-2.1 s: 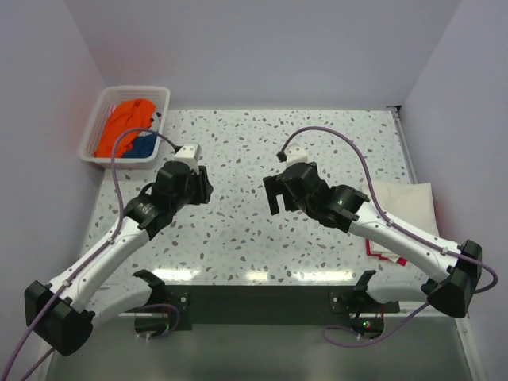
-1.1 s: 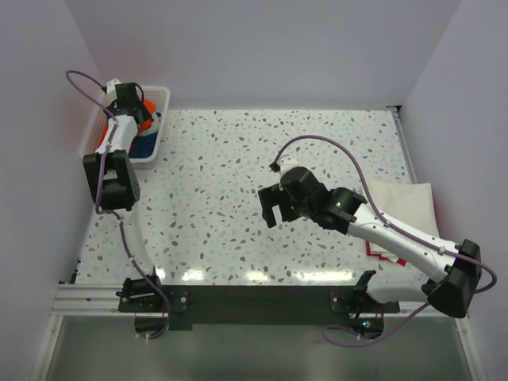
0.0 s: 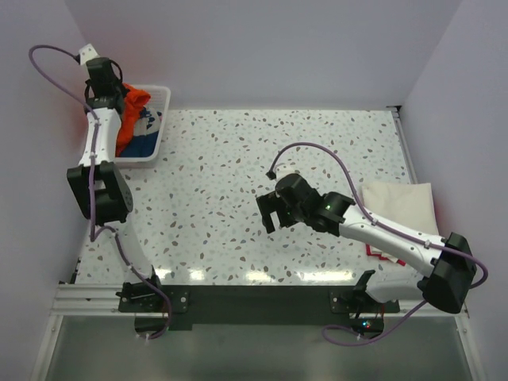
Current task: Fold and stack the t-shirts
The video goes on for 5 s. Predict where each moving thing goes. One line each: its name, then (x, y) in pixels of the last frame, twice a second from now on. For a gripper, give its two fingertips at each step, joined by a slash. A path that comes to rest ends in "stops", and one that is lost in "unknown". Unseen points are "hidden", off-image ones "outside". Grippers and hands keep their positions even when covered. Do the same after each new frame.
orange t-shirt: (124, 116) (126, 80) (221, 150) (244, 181) (245, 185) (245, 185) (250, 185) (254, 188) (253, 185) (260, 133) (256, 142)
robot's left gripper: (116, 88)/(116, 88) (107, 35)/(107, 35) (214, 101)/(214, 101) (196, 155)/(209, 147) (211, 216)/(221, 212) (220, 216)/(230, 212) (229, 215)/(229, 215) (181, 190)/(181, 190) (162, 166)/(162, 166) (173, 96)/(173, 96) (159, 107)/(159, 107)
robot's right gripper: (264, 222)/(288, 210) (266, 214)/(292, 203) (280, 198)/(309, 192) (269, 220)/(296, 215) (254, 232)/(277, 230) (256, 227)/(273, 227) (273, 220)/(273, 220) (330, 187)/(330, 187) (355, 160)/(355, 160) (355, 106)/(355, 106) (359, 142)/(359, 142)

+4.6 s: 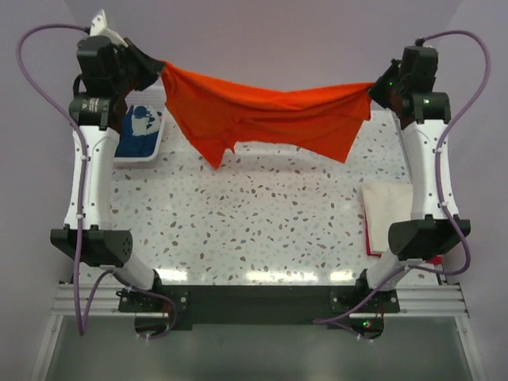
orange t-shirt: (262, 116) (254, 152) (253, 163) (252, 165) (252, 165) (252, 165) (252, 165) (252, 165) (252, 165) (251, 166) (250, 170)
robot's left gripper: (162, 64)/(162, 64) (168, 143)/(168, 143) (178, 159)/(182, 154) (176, 196)/(187, 188) (185, 219)/(195, 212) (196, 212)/(198, 211) (191, 196)/(191, 196) (185, 200)/(185, 200) (185, 200)/(185, 200) (185, 200)/(185, 200) (177, 185)/(177, 185)
robot's right gripper: (370, 91)/(370, 91) (350, 170)/(350, 170) (342, 168)/(346, 172) (333, 183)/(344, 190) (332, 189)/(344, 196) (333, 191)/(344, 198) (338, 195)/(349, 202) (339, 197)/(349, 203) (337, 194)/(347, 201) (341, 198)/(342, 199) (351, 176)/(352, 177)

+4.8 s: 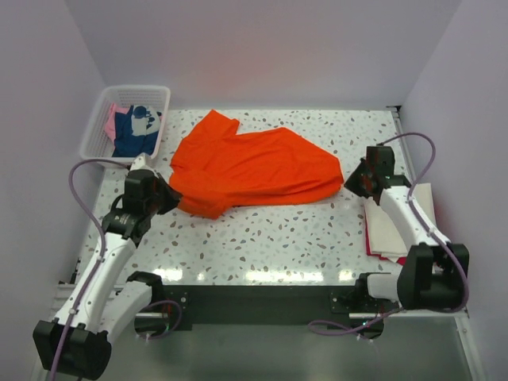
orange t-shirt: (249, 167) (251, 174) (251, 175) (251, 175) (251, 175) (251, 176) (252, 179) (252, 182) (252, 182) (252, 181) (243, 187)
robot's left gripper: (180, 195)/(180, 195) (178, 194)/(178, 194) (181, 200)/(181, 200) (184, 200)/(184, 200) (185, 201)/(185, 201) (185, 204)/(185, 204) (179, 212)/(179, 212) (178, 217)/(178, 217) (180, 218)/(180, 218) (182, 217)/(182, 217) (156, 164)/(156, 164)
robot's right gripper: (347, 186)/(347, 186) (339, 202)/(347, 207) (332, 212)/(340, 217) (328, 204)/(335, 208) (327, 201)/(332, 204) (333, 201)/(333, 201) (336, 225)/(339, 226) (331, 232)/(343, 241) (329, 230)/(340, 240) (333, 232)/(333, 232) (354, 171)/(354, 171)

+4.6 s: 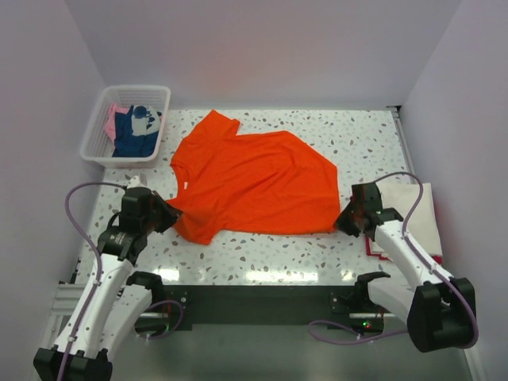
orange t-shirt: (252, 181) (240, 190) (227, 198) (233, 182) (245, 160) (254, 145) (254, 166) (254, 172) (255, 165) (255, 161) (255, 159)
robot's left gripper: (180, 211)/(180, 211) (140, 151)/(140, 151) (123, 88)/(123, 88) (179, 16)/(179, 16) (157, 28)/(157, 28) (193, 175)/(193, 175) (178, 210)/(178, 210) (177, 217)/(177, 217) (182, 190)/(182, 190) (183, 176)/(183, 176) (185, 167)/(185, 167)
robot's right gripper: (335, 225)/(335, 225) (365, 163)/(365, 163) (366, 135)/(366, 135) (336, 87)/(336, 87) (341, 87)/(341, 87) (332, 186)/(332, 187) (345, 208)/(345, 208) (347, 212)/(347, 212) (344, 194)/(344, 194) (343, 187)/(343, 187) (342, 183)/(342, 183)

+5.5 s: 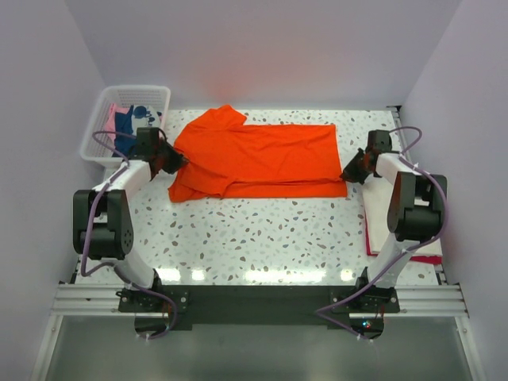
robot's left gripper: (188, 161)/(188, 161) (191, 156)/(191, 155) (173, 166)/(181, 158) (175, 190)/(182, 183) (183, 176)/(189, 171) (182, 177)/(188, 172) (181, 177)/(187, 172) (185, 175)/(186, 174) (188, 164)/(188, 163) (187, 176)/(192, 172) (189, 174)/(193, 172)
robot's right gripper: (341, 178)/(341, 178) (338, 172)/(344, 177) (339, 172)/(350, 182) (320, 183)/(333, 190) (269, 175)/(282, 175) (232, 182)/(245, 177) (213, 186)/(224, 179) (219, 186)/(222, 184) (223, 180)/(223, 180) (229, 175)/(229, 175) (228, 176)/(228, 176)

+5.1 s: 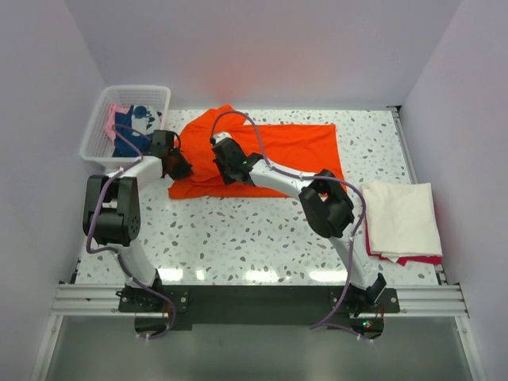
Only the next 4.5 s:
robot's left gripper: (191, 173)/(192, 173) (194, 155)/(194, 155) (200, 147)/(200, 147) (203, 138)/(203, 138) (201, 141)/(208, 135) (174, 163)/(180, 158) (169, 186)/(176, 183) (173, 187)/(176, 185) (176, 183)/(176, 183) (170, 175)/(170, 175)
robot's right gripper: (228, 176)/(228, 176) (234, 167)/(234, 167) (242, 154)/(242, 154) (244, 149)/(244, 149) (242, 150)/(256, 148) (276, 162)/(293, 164) (303, 181)/(319, 185) (315, 182)/(329, 187) (322, 184)/(335, 190) (327, 183)/(339, 189)

